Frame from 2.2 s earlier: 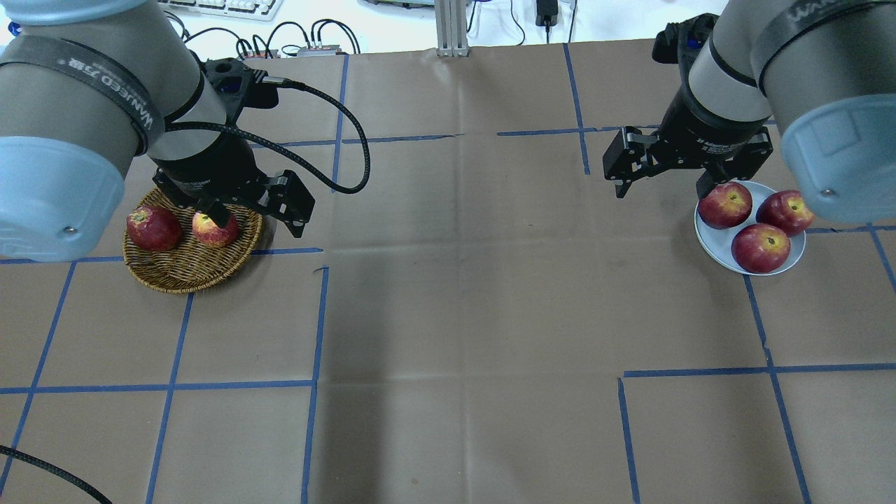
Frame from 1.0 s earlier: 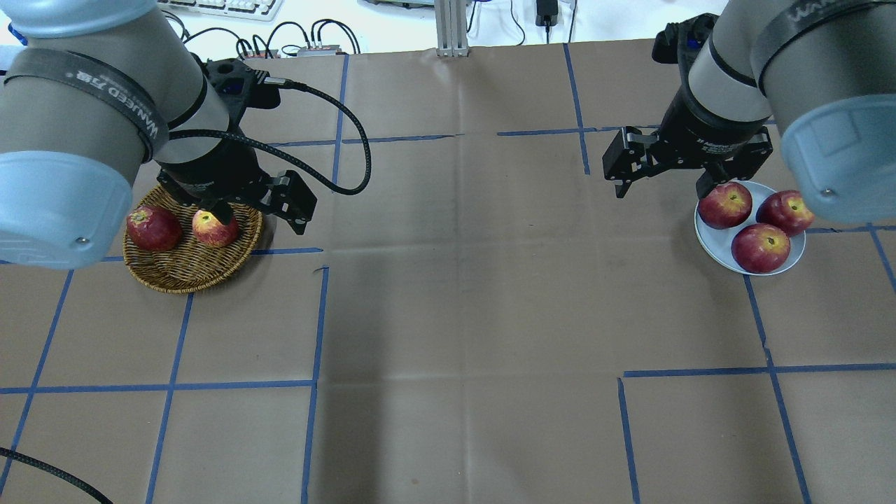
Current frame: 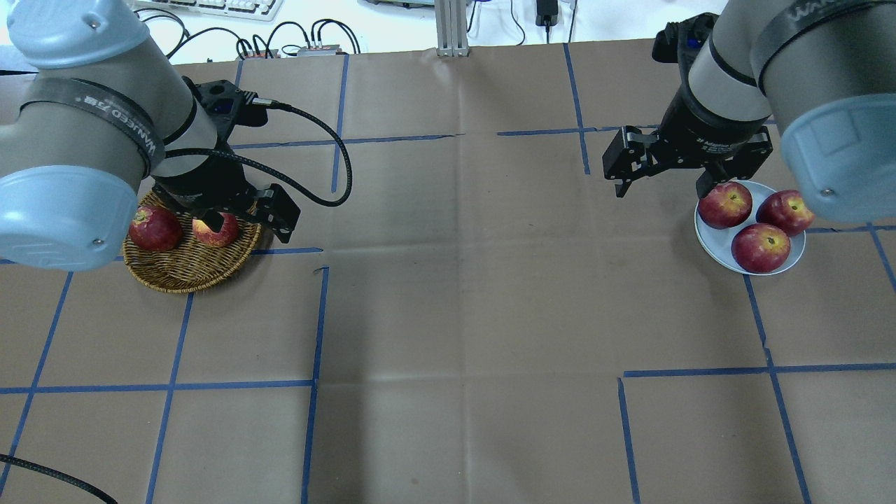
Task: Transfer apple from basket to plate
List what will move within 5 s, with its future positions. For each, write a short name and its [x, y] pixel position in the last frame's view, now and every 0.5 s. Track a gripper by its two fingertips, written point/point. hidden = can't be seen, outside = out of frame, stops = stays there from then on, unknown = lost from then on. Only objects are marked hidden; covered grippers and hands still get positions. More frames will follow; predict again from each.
red-yellow apple: [216, 227] [216, 227] [215, 227] [214, 227] [213, 227] [212, 218] [212, 204] [270, 209] [354, 222] [438, 235] [460, 232]
robot's left gripper: [228, 226]/[288, 235] [210, 210]/[259, 227] [192, 208]/[234, 225] [198, 209]/[237, 226] [204, 217]/[242, 232] [211, 221]/[239, 232] [212, 207]/[236, 216] [259, 186]/[287, 192] [358, 206]/[388, 209] [430, 228]/[458, 230] [449, 224]/[477, 226]

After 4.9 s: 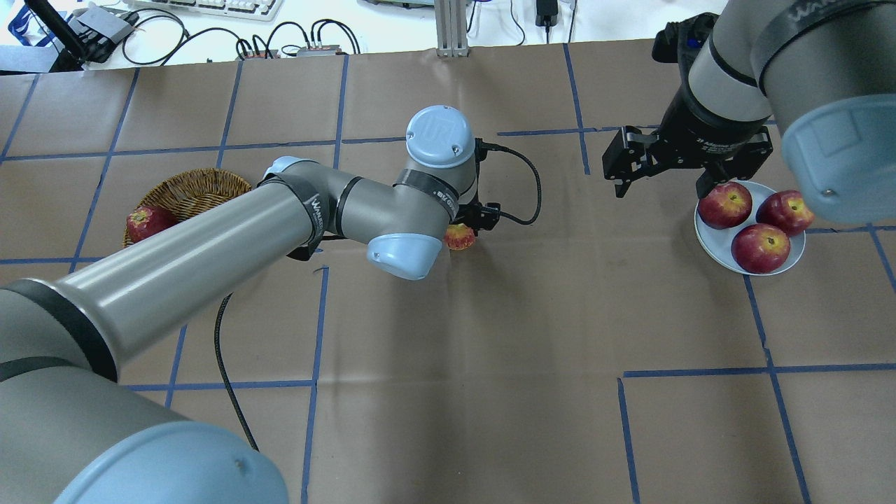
robot's left gripper: [447, 225]/[475, 227] [450, 224]/[479, 227] [449, 225]/[479, 228] [441, 222]/[486, 226] [420, 207]/[472, 213] [312, 188]/[373, 196] [216, 221]/[285, 231] [199, 225]/[270, 232] [199, 231]/[270, 238] stops
robot's right gripper: [622, 189]/[696, 191] [622, 190]/[696, 191] [622, 189]/[696, 191] [622, 189]/[696, 191] [622, 189]/[696, 191] [621, 188]/[696, 189] [612, 181]/[684, 183] [530, 162]/[597, 166] [451, 174]/[507, 180] [439, 200]/[488, 206] [439, 224]/[486, 229]

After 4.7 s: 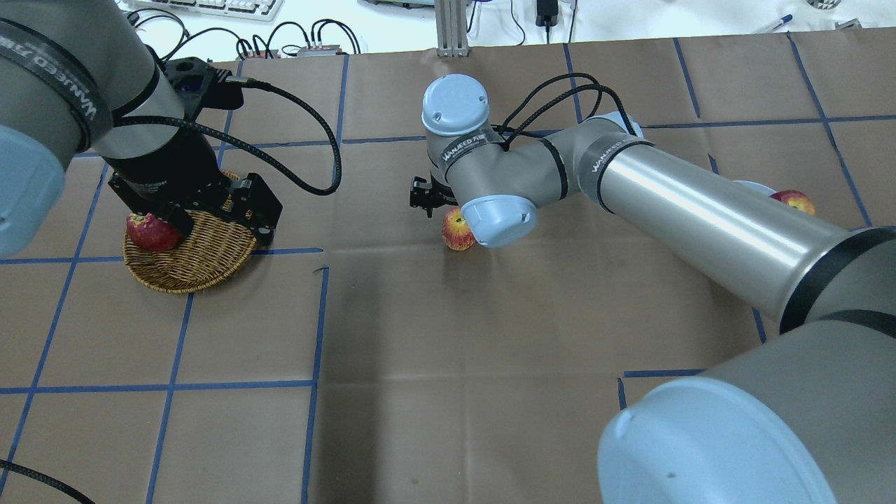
red-yellow apple: [461, 228] [461, 227] [469, 223] [579, 196] [689, 170] [731, 178] [765, 191] [781, 200] stops
robot's right gripper: [437, 208]/[485, 214] [442, 230]/[487, 235] [452, 222]/[482, 225] [506, 183]/[539, 187] [663, 169]/[699, 171] [754, 186]/[790, 187] [765, 198]/[800, 199] [758, 204]/[793, 205] [755, 184]/[811, 185] [745, 137]/[807, 137] [676, 147]/[745, 147]

